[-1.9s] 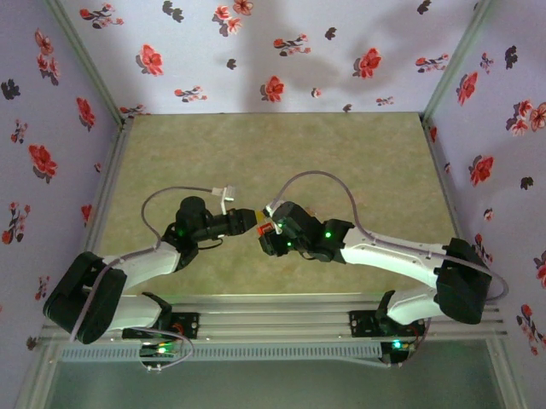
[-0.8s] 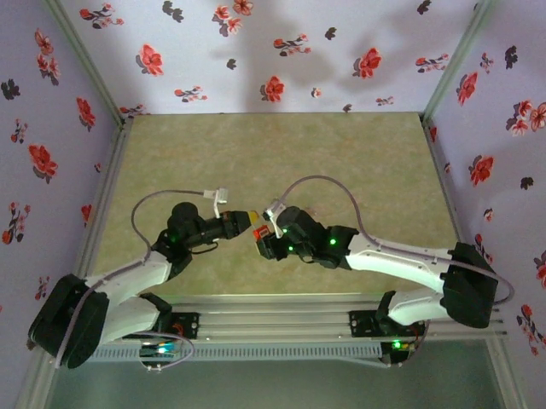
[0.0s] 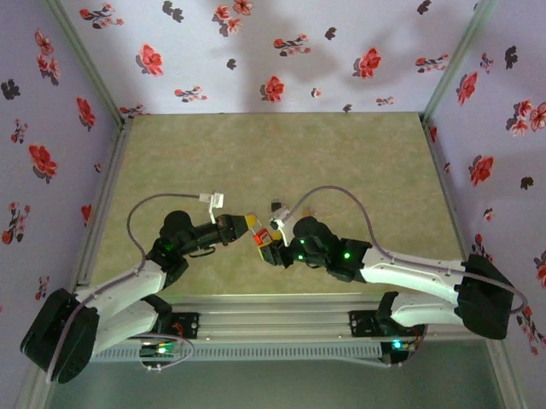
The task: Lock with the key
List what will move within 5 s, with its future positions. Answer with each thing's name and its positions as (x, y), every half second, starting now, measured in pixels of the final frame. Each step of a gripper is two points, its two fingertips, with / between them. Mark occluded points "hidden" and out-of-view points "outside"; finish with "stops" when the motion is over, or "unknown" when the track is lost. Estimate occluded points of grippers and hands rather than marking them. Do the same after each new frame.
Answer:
robot's right gripper: (262, 246)/(270, 239) (264, 241)/(272, 235) (266, 238)/(274, 231) (268, 235)/(277, 229) (270, 236)/(278, 229) (267, 236)/(276, 229) stops

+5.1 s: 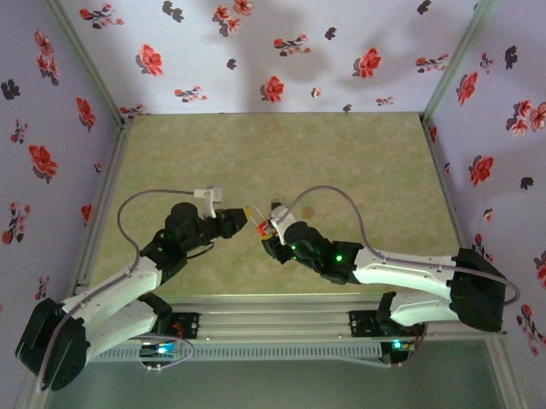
robot's left gripper: (245, 211)/(249, 210) (241, 212)/(249, 212) (244, 212)/(254, 211) (247, 213)/(253, 212) (248, 213)/(252, 212) (250, 213)/(250, 213) (251, 213)/(251, 213) (252, 212)/(252, 212) (255, 214)/(256, 214) stops

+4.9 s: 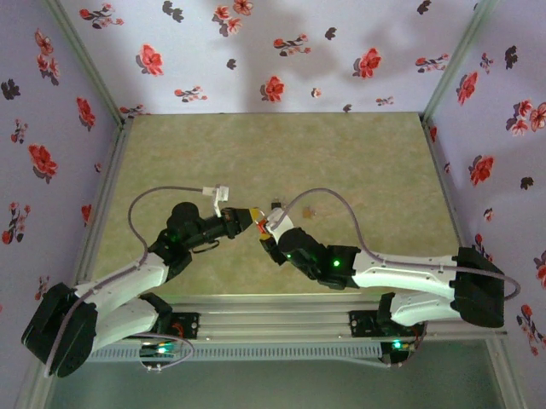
red padlock: (260, 220) (260, 216) (259, 214) (261, 211) (262, 208) (262, 209) (260, 211) (257, 214) (254, 215) stops
robot's left gripper: (258, 212)/(258, 212) (258, 208)/(259, 208) (259, 204)/(259, 205) (261, 202)/(261, 202) (262, 205)/(265, 206) (262, 208)/(270, 212) (255, 212)/(266, 215) stops
robot's right gripper: (265, 234)/(274, 226) (265, 230)/(274, 223) (265, 226)/(274, 219) (267, 222)/(277, 216) (266, 220)/(276, 214) (266, 222)/(276, 216) (267, 221)/(277, 215) (262, 229)/(271, 222) (259, 230)/(268, 223) stops

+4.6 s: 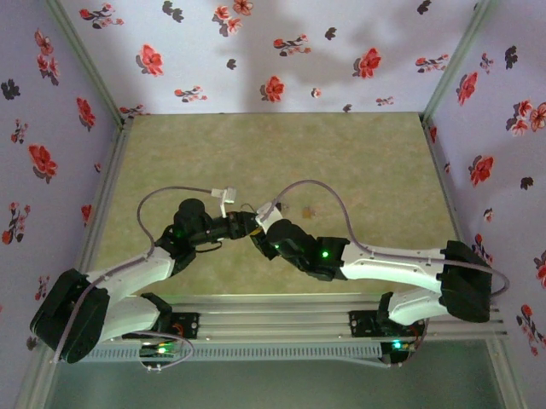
red padlock: (251, 216) (250, 216) (250, 216) (250, 216) (249, 217) (247, 218) (248, 218) (255, 219) (262, 220) (272, 217) (277, 217)
small silver key: hidden hidden hidden hidden hidden (260, 232) (261, 230) (269, 231) (277, 230) (286, 226) (291, 226)
robot's left gripper: (261, 218)/(264, 217) (261, 218)/(264, 218) (261, 218)/(263, 218) (260, 218)/(263, 218) (259, 217)/(261, 217) (254, 215)/(257, 215) (252, 213)/(254, 212) (258, 214)/(260, 212) (270, 220)/(271, 217) (279, 215)/(281, 212) (284, 216)/(285, 213)
robot's right gripper: (256, 231)/(265, 224) (255, 231)/(264, 224) (254, 231)/(264, 224) (254, 231)/(264, 224) (250, 234)/(266, 223) (251, 238)/(276, 221) (266, 234)/(295, 222) (296, 226)/(318, 235) (304, 223)/(317, 238) (298, 225)/(306, 239) (295, 227)/(299, 239)

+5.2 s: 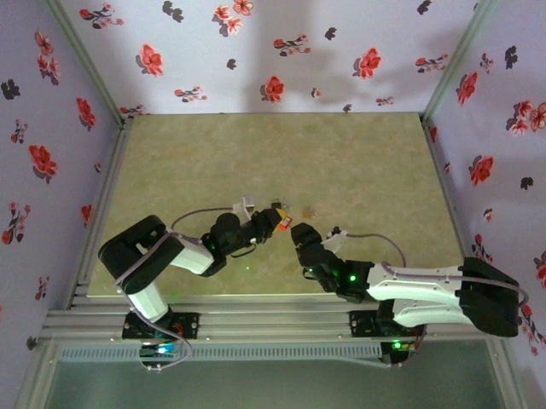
small silver key: (292, 227) (292, 227) (293, 227) (293, 227) (293, 226) (292, 225) (290, 223) (289, 220) (288, 218) stops
robot's right gripper: (296, 226)/(299, 237) (299, 221)/(300, 230) (297, 222)/(298, 229) (296, 222)/(297, 226) (298, 220)/(298, 224) (297, 217)/(298, 221) (304, 211)/(305, 217) (298, 214)/(300, 219) (297, 212)/(299, 217) (290, 211)/(292, 215) (288, 210)/(289, 213)

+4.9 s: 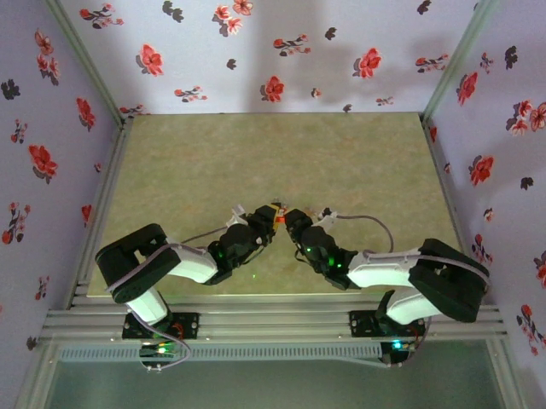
red padlock: (274, 215) (273, 212) (273, 210) (276, 210) (280, 213) (282, 214) (275, 212) (254, 207) (233, 214) (225, 225) (230, 225)
robot's left gripper: (279, 213)/(279, 208) (276, 210)/(276, 206) (278, 206)/(277, 202) (281, 207)/(281, 202) (283, 209)/(283, 205) (286, 211)/(286, 207) (275, 205)/(275, 201) (256, 200)/(257, 195) (230, 210)/(233, 206) (229, 223)/(233, 221) (235, 222)/(238, 219)
robot's right gripper: (289, 210)/(290, 213) (286, 208)/(287, 209) (288, 204)/(288, 204) (293, 205)/(293, 205) (297, 209)/(297, 209) (301, 212)/(301, 212) (319, 213)/(319, 213) (347, 213)/(347, 213) (344, 213)/(344, 213) (325, 209)/(325, 209) (312, 215)/(312, 215)

